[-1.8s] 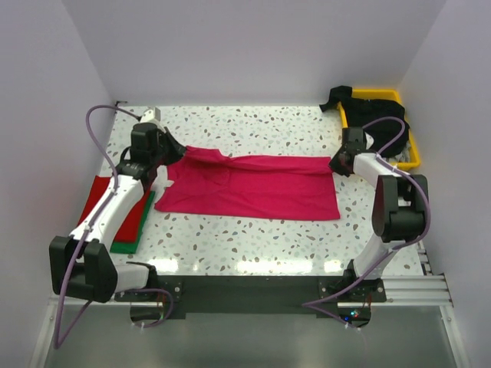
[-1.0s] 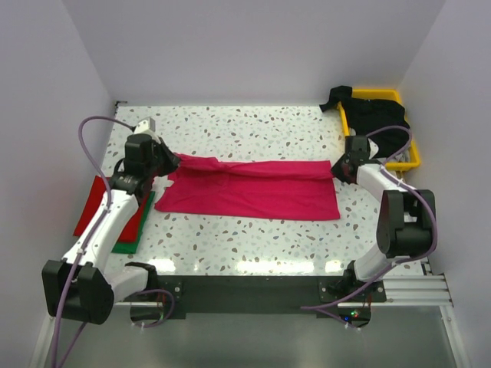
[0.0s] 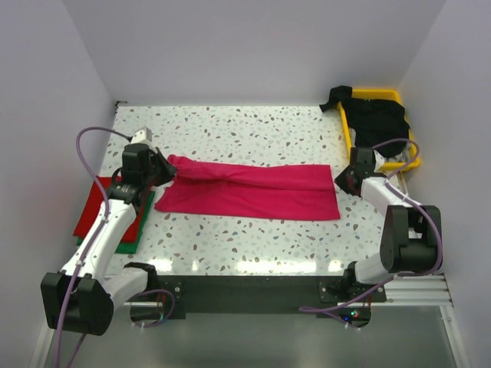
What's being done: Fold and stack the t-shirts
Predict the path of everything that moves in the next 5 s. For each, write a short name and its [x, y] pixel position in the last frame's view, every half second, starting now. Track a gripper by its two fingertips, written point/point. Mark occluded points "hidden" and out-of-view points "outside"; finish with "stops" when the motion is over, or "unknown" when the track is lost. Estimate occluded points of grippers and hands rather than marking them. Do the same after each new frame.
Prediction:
robot's left gripper: [175, 169]/[175, 169] [179, 178]/[179, 178] [185, 196]/[185, 196] [187, 211]/[187, 211] [187, 211]/[187, 211] [187, 211]/[187, 211] [187, 211]/[187, 211] [187, 211]/[187, 211] [187, 210]/[187, 210] [186, 189]/[186, 189] [185, 186]/[185, 186]
robot's right gripper: [338, 183]/[340, 185] [326, 180]/[331, 184] [264, 171]/[270, 172] [213, 174]/[220, 173] [207, 187]/[214, 184] [213, 186]/[217, 184] [208, 187]/[214, 184] [208, 188]/[214, 185] [217, 189]/[217, 189] [220, 188]/[221, 187] [225, 195]/[228, 194]

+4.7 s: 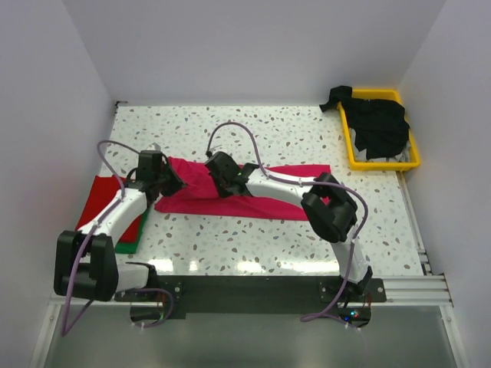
pink t-shirt: [249, 190] [249, 190] [249, 190] [249, 190] [249, 190] [249, 190] [249, 190] [251, 190] [243, 183] [238, 179] [236, 179]
robot's left gripper: [185, 185]/[185, 185] [186, 190]/[186, 189] [180, 186]/[186, 182] [189, 177]/[190, 176] [209, 188]/[209, 188] [210, 190]/[211, 190] [209, 182]/[210, 182] [218, 154]/[219, 154] [231, 134]/[236, 131] [230, 133]/[237, 130] [232, 133]/[239, 129]
robot's right gripper: [222, 191]/[223, 191] [227, 195]/[231, 194] [229, 191]/[233, 190] [243, 174]/[247, 174] [259, 164]/[263, 164] [268, 169]/[272, 169] [281, 179]/[286, 179] [267, 202]/[271, 203] [243, 188]/[247, 190] [255, 207]/[260, 208] [251, 217]/[256, 218]

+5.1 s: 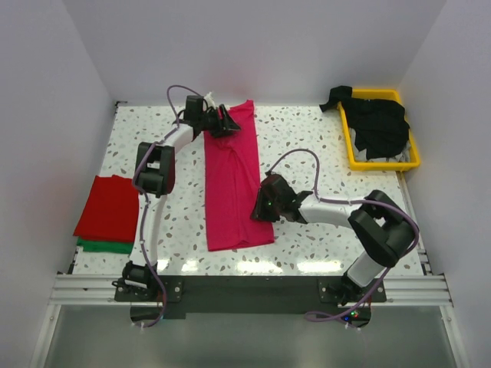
robot's left gripper: [232, 133]/[240, 128] [229, 112]/[237, 108] [208, 157]/[219, 150] [201, 206]/[212, 201] [200, 223]/[211, 219] [201, 225]/[212, 221] [201, 225]/[212, 222] [201, 226]/[211, 223] [201, 227]/[211, 224] [203, 231]/[210, 229] [203, 244]/[211, 241]
robot's right gripper: [251, 217]/[256, 218] [250, 211]/[256, 212] [246, 222]/[251, 222] [244, 232]/[249, 231] [241, 238]/[247, 236] [243, 237]/[243, 237] [243, 236]/[243, 236] [243, 240]/[243, 240] [243, 244]/[243, 244] [250, 232]/[258, 230] [271, 238]/[278, 239]

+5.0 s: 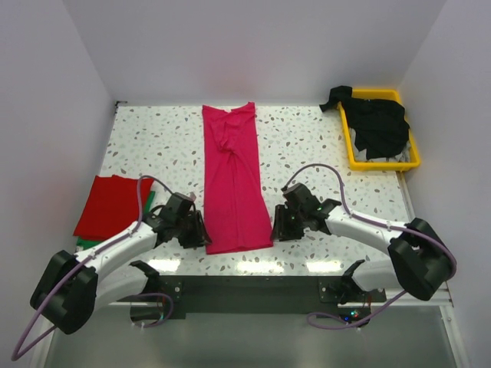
pink t-shirt: [235, 182] [235, 182] [235, 182] [235, 185] [236, 188] [235, 175] [234, 163] [234, 157] stops
robot's left gripper: [203, 244]/[211, 242] [208, 249]/[214, 247] [213, 250]/[213, 250] [213, 251]/[213, 251] [210, 256]/[211, 256] [223, 211]/[223, 211] [219, 177]/[219, 177] [214, 160]/[214, 159] [211, 159]/[211, 159] [210, 154]/[213, 152] [211, 152]/[211, 151]
robot's right gripper: [271, 239]/[278, 239] [269, 243]/[276, 243] [266, 243]/[273, 244] [267, 249]/[268, 249] [271, 254]/[271, 254] [261, 211]/[261, 211] [252, 173]/[252, 173] [256, 157]/[256, 157] [257, 158]/[258, 158] [259, 154]/[261, 155] [256, 153]/[263, 155]

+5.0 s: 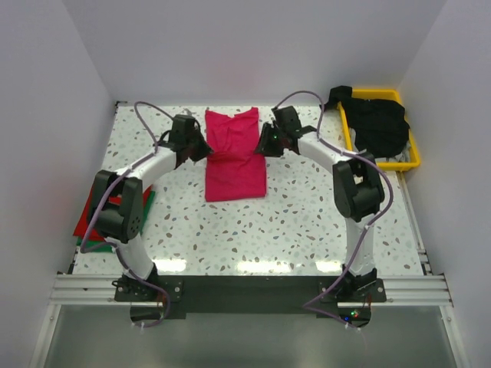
robot's left gripper: [213, 152]/[213, 152] [234, 161]/[234, 161] [231, 152]/[231, 152] [225, 151]/[226, 151] [227, 144]/[230, 143] [219, 140]/[219, 140] [217, 153]/[217, 153] [213, 153]/[213, 153] [212, 153]/[212, 153] [208, 139]/[213, 137] [218, 181]/[222, 179]
robot's right gripper: [255, 153]/[261, 155] [238, 154]/[244, 155] [243, 151]/[249, 151] [245, 148]/[252, 149] [247, 149]/[254, 150] [248, 149]/[255, 150] [249, 151]/[256, 151] [252, 153]/[259, 153] [257, 152]/[264, 153] [261, 145]/[269, 146] [254, 177]/[262, 177]

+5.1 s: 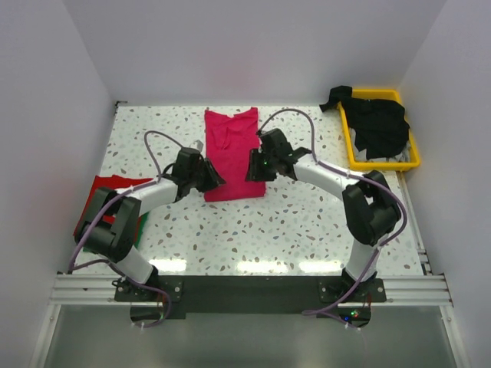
pink t-shirt: [234, 156] [234, 156] [234, 158] [234, 158] [234, 158] [234, 158] [233, 161] [235, 175] [239, 189] stops
robot's left gripper: [220, 184]/[224, 182] [222, 189]/[225, 188] [217, 196]/[219, 194] [211, 196]/[215, 194] [202, 204]/[209, 199] [205, 199]/[211, 196] [210, 198]/[211, 197] [209, 218]/[209, 218] [202, 235]/[207, 232] [213, 242]/[220, 239] [218, 242]/[222, 240]
robot's right gripper: [247, 179]/[254, 180] [243, 193]/[248, 193] [257, 196]/[261, 197] [262, 198]/[266, 200] [266, 196]/[271, 199] [263, 194]/[269, 197] [264, 194]/[265, 194] [271, 213]/[271, 213] [277, 228]/[277, 228] stops

